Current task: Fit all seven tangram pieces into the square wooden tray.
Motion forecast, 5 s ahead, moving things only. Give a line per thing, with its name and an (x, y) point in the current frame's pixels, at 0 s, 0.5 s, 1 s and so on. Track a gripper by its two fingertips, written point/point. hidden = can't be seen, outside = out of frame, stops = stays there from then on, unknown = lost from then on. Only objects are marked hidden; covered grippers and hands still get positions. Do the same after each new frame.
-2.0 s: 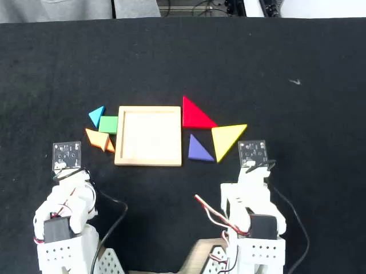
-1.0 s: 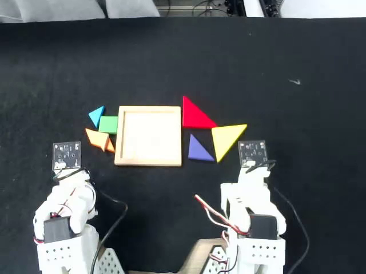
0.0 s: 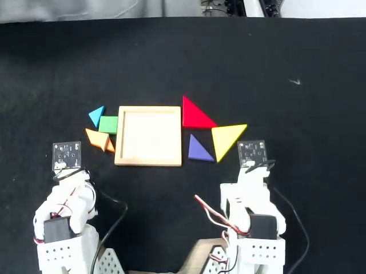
left gripper: (73, 164)/(77, 164) (73, 164)/(77, 164) (73, 164)/(77, 164) (76, 163)/(80, 163) (80, 161)/(84, 161) (81, 149)/(86, 149) (81, 141)/(89, 138) (81, 136)/(90, 132) (84, 131)/(93, 131) (80, 141)/(90, 140) (79, 144)/(89, 142)
right gripper: (245, 161)/(249, 161) (245, 161)/(249, 161) (245, 161)/(249, 161) (247, 149)/(251, 149) (250, 129)/(255, 129) (252, 122)/(258, 121) (245, 134)/(253, 132) (239, 135)/(253, 130) (229, 115)/(278, 107) (226, 116)/(276, 113) (221, 123)/(263, 125)

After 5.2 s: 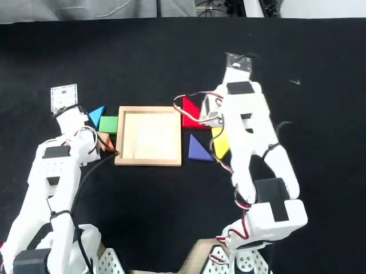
large yellow triangle: (226, 139) (227, 139) (228, 138) (237, 139) (241, 138) (244, 138) (246, 136) (247, 134) stops
right gripper: (219, 127)/(257, 129) (213, 131)/(250, 133) (215, 132)/(251, 135) (224, 134)/(261, 138) (227, 136)/(260, 139) (231, 138)/(259, 141) (232, 135)/(257, 138) (231, 126)/(256, 132) (230, 124)/(257, 131) (231, 128)/(257, 135) (233, 131)/(256, 136)

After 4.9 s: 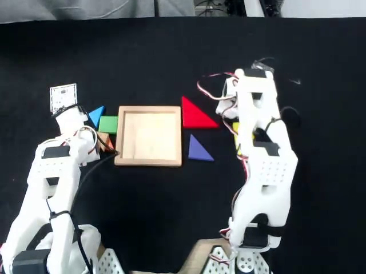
large yellow triangle: (246, 134) (248, 131) (248, 127) (248, 126) (247, 122) (253, 112) (253, 112) (253, 112) (253, 127) (254, 142) (255, 152)
right gripper: (233, 131)/(256, 136) (236, 130)/(256, 135) (236, 122)/(257, 128) (234, 123)/(256, 129) (234, 124)/(252, 128) (239, 116)/(255, 121) (242, 105)/(263, 111) (248, 99)/(269, 106) (254, 118)/(272, 117) (263, 132)/(278, 125) (274, 146)/(288, 132)

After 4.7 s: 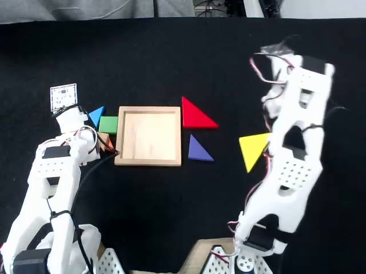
large yellow triangle: (254, 147) (255, 155) (253, 162) (250, 165) (250, 165) (250, 163) (250, 162) (250, 162) (250, 156) (227, 153) (189, 154)
left gripper: (79, 144)/(89, 142) (79, 144)/(89, 142) (79, 144)/(89, 142) (79, 144)/(89, 142) (79, 144)/(89, 142) (79, 144)/(89, 142) (79, 144)/(89, 142) (79, 144)/(89, 142) (79, 144)/(89, 142) (67, 152)/(76, 149) (47, 164)/(56, 159)
right gripper: (268, 135)/(283, 125) (278, 152)/(292, 137) (279, 163)/(294, 147) (263, 166)/(280, 151) (250, 168)/(266, 152) (249, 168)/(263, 152) (248, 168)/(261, 152) (249, 168)/(260, 151) (248, 162)/(260, 146) (223, 156)/(235, 142) (184, 152)/(195, 139)

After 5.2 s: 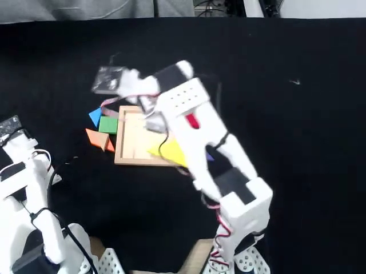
large yellow triangle: (173, 154) (172, 154) (165, 152) (155, 143) (146, 134) (140, 137) (135, 142) (133, 146) (135, 141) (147, 130) (155, 129)
left gripper: (39, 170)/(48, 164) (39, 170)/(48, 164) (39, 170)/(48, 164) (39, 170)/(48, 164) (39, 170)/(48, 164) (40, 168)/(49, 163) (41, 168)/(50, 162) (21, 185)/(29, 178) (8, 197)/(16, 189) stops
right gripper: (168, 150)/(178, 138) (183, 151)/(187, 139) (171, 151)/(178, 140) (162, 145)/(169, 135) (153, 139)/(161, 130) (145, 137)/(153, 129) (134, 131)/(144, 124) (115, 133)/(125, 125) (120, 146)/(128, 140) (141, 147)/(147, 143) (151, 123)/(157, 120)

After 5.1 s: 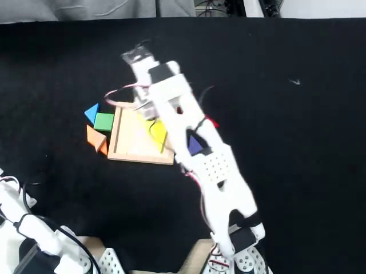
large yellow triangle: (156, 129) (156, 129) (145, 143) (145, 144) (144, 146) (139, 149) stops
right gripper: (153, 118)/(158, 115) (159, 116)/(165, 114) (131, 136)/(137, 132) (143, 126)/(149, 123) (150, 129)/(156, 126) (148, 129)/(154, 125) (165, 116)/(175, 111) (182, 103)/(196, 96) (189, 118)/(210, 108) (192, 127)/(212, 115) (191, 128)/(208, 115)

